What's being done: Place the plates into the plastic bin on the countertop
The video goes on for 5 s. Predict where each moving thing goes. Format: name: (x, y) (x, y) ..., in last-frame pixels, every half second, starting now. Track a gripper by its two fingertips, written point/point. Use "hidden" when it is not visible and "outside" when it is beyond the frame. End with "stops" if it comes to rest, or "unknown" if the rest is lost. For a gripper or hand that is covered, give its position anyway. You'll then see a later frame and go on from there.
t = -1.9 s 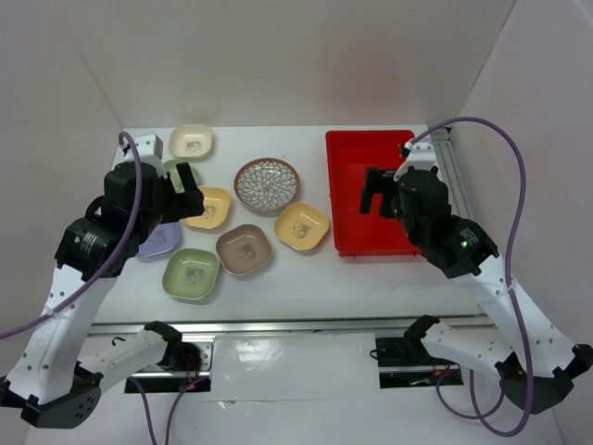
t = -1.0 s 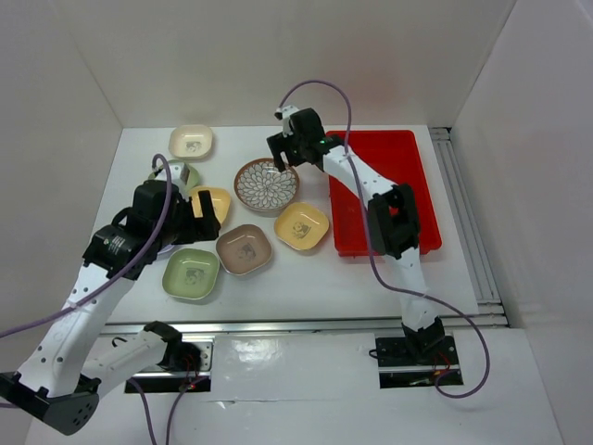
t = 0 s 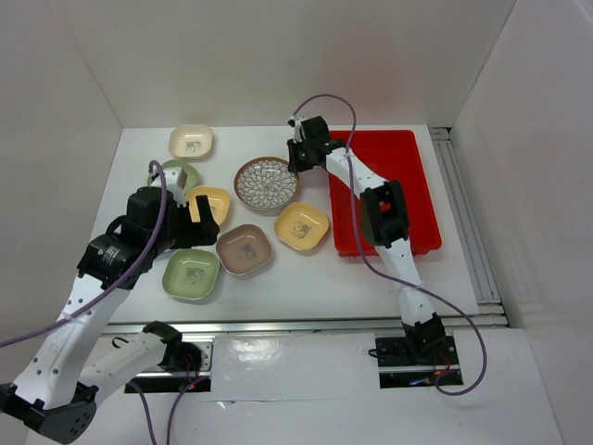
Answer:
round flower-patterned plate: (266, 184) (276, 152) (299, 128) (371, 145) (370, 171) (373, 184) (374, 191) stops
yellow square plate: (301, 226) (301, 226) (301, 226) (301, 226) (301, 226) (301, 226) (301, 226) (300, 226) (296, 222) (286, 212) (291, 182)
robot's left gripper: (184, 229)/(217, 227) (182, 231)/(216, 230) (184, 233)/(217, 232) (190, 232)/(222, 231) (192, 234)/(224, 234) (192, 234)/(224, 235) (191, 235)/(224, 235) (192, 239)/(224, 239) stops
robot's right gripper: (290, 170)/(292, 169) (299, 142)/(300, 142) (322, 108)/(323, 108) (406, 136)/(407, 137) (402, 160)/(403, 161) (392, 172)/(407, 180) (345, 156)/(372, 159) (287, 201)/(306, 190) (303, 206)/(315, 198) (299, 202)/(299, 202) (315, 154)/(315, 154)

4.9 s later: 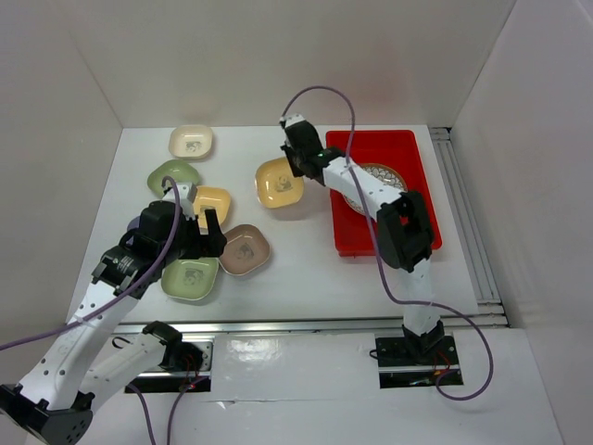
yellow square plate: (279, 183) (334, 180) (373, 181) (373, 186) (373, 189) (373, 188) (373, 188) (373, 188) (373, 188) hidden hidden
brown square plate: (243, 249) (243, 249) (243, 249) (243, 249) (243, 249) (243, 247) (277, 210) (345, 175) (382, 176) (377, 182) (374, 187)
robot's left gripper: (193, 239)/(225, 239) (193, 239)/(225, 239) (194, 240)/(226, 239) (195, 240)/(226, 239) (178, 240)/(211, 234) (146, 249)/(178, 232) (148, 248)/(180, 231) (152, 245)/(184, 230) (154, 244)/(185, 229) (154, 243)/(186, 229) (135, 252)/(166, 232)
robot's right gripper: (300, 165)/(300, 165) (403, 161)/(403, 161) (398, 174)/(398, 174) (386, 171)/(408, 175) (290, 187)/(317, 177) (249, 235)/(265, 222) (276, 217)/(276, 217) (382, 153)/(382, 153) (414, 174)/(414, 174) (394, 177)/(410, 183) (279, 169)/(308, 163)

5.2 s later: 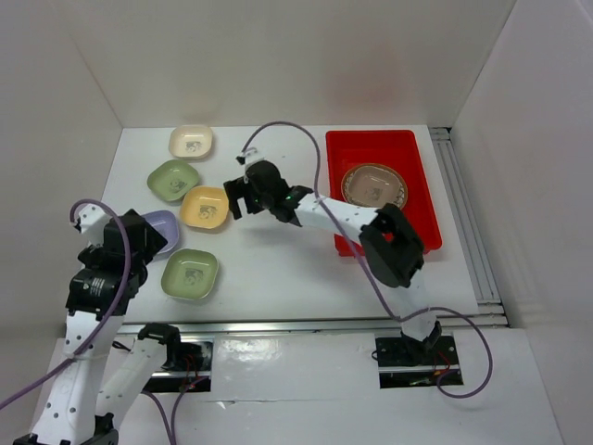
yellow square plate: (205, 208) (207, 206) (219, 205) (265, 201) (354, 180) (378, 176) (373, 185) stops
purple square plate: (154, 234) (154, 234) (154, 234) (154, 234) (154, 234) (154, 234) (154, 234) (154, 234) (154, 234) (153, 232) (152, 198)
robot's left gripper: (123, 260)/(152, 235) (126, 258)/(155, 234) (127, 257)/(157, 233) (131, 252)/(161, 230) (154, 243)/(185, 227) (160, 226)/(191, 212) (140, 217)/(168, 197) (119, 261)/(139, 238) (128, 261)/(143, 244) (130, 255)/(134, 252) (129, 221)/(130, 219)
robot's right gripper: (232, 206)/(258, 195) (222, 203)/(247, 193) (232, 202)/(232, 202) (285, 166)/(285, 166) (399, 178)/(399, 178) (403, 178)/(403, 178) (386, 165)/(412, 176) (325, 162)/(354, 162) (321, 158)/(351, 154) (313, 164)/(344, 158) (276, 179)/(303, 168)

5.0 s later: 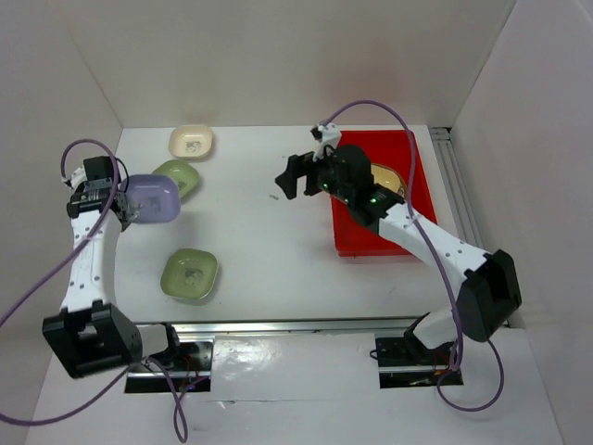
purple square plate: (151, 198) (200, 194) (210, 191) (344, 141) (386, 167) (373, 177) (375, 184) stops
green square plate: (190, 274) (190, 274) (190, 274) (190, 274) (190, 274) (190, 274) (190, 274) (190, 274) (191, 274) (208, 269) (310, 171)
robot's left gripper: (129, 221)/(130, 219) (180, 208)/(181, 207) (183, 210)/(191, 206) (167, 216)/(198, 202) (156, 228)/(187, 213) (151, 231)/(181, 215) (120, 243)/(146, 217) (99, 258)/(119, 226) (102, 256)/(122, 225) (106, 251)/(128, 221) (127, 241)/(151, 215)
robot's right gripper: (276, 179)/(303, 168) (217, 210)/(240, 195) (231, 193)/(231, 193) (361, 153)/(361, 153) (408, 184)/(408, 184) (370, 179)/(398, 185) (271, 222)/(300, 212) (224, 271)/(250, 255) (202, 267)/(226, 252) (224, 252)/(224, 252) (335, 135)/(335, 135)

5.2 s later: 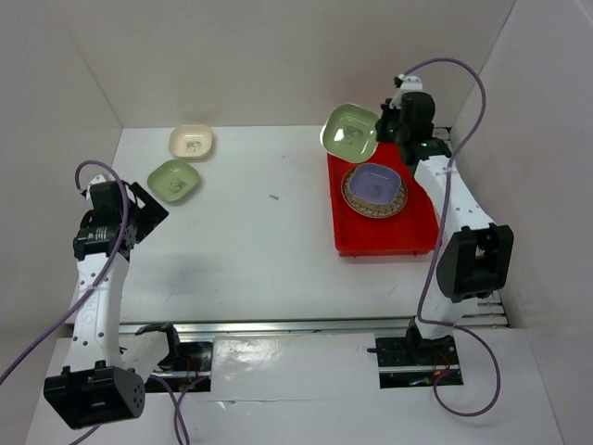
green square plate: (350, 133) (372, 160) (375, 174) (376, 183) stops
green square plate: (173, 180) (173, 180) (173, 180) (174, 182) (176, 185) (199, 176) (234, 171) (247, 179) (245, 174) (282, 168) (351, 166)
robot's left gripper: (136, 236)/(161, 212) (142, 232)/(167, 210) (140, 200)/(163, 179) (152, 215)/(169, 198) (162, 198)/(162, 198) (177, 187)/(177, 187) (224, 188)/(224, 188) (222, 191)/(222, 191) (219, 188)/(219, 188) (215, 189)/(240, 178) (189, 171)/(216, 156)
robot's right gripper: (378, 126)/(378, 126) (395, 155)/(398, 156) (354, 151)/(382, 151) (281, 175)/(308, 163) (276, 175)/(303, 161) (249, 182)/(272, 172) (247, 169)/(269, 162) (251, 170)/(268, 165) (263, 170)/(276, 166) (278, 168)/(278, 168) (402, 159)/(402, 159)

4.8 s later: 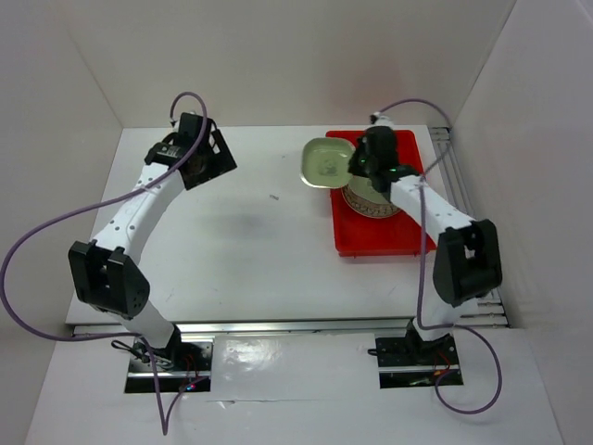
green square plate: (328, 162) (382, 170) (376, 182) stops
cream square plate: (191, 142) (191, 142) (191, 142) (191, 142) (193, 144) (213, 161) (271, 169) (273, 169) (304, 162) (377, 150) (377, 166)
robot's left gripper: (201, 181)/(230, 167) (185, 158)/(211, 144) (159, 158)/(181, 142) (158, 166)/(176, 150) (166, 161)/(176, 153) (193, 173)/(193, 173) (245, 173)/(245, 173) (249, 176)/(249, 176) (253, 181)/(279, 175) (240, 219)/(268, 217) (238, 223)/(266, 222)
robot's right gripper: (353, 162)/(353, 162) (407, 176)/(407, 176) (363, 166)/(391, 175) (332, 165)/(362, 164) (333, 164)/(364, 162) (304, 174)/(330, 169) (286, 163)/(313, 160) (293, 174)/(294, 174) (330, 157)/(332, 157) (398, 152)/(401, 153) (398, 170)/(401, 171)

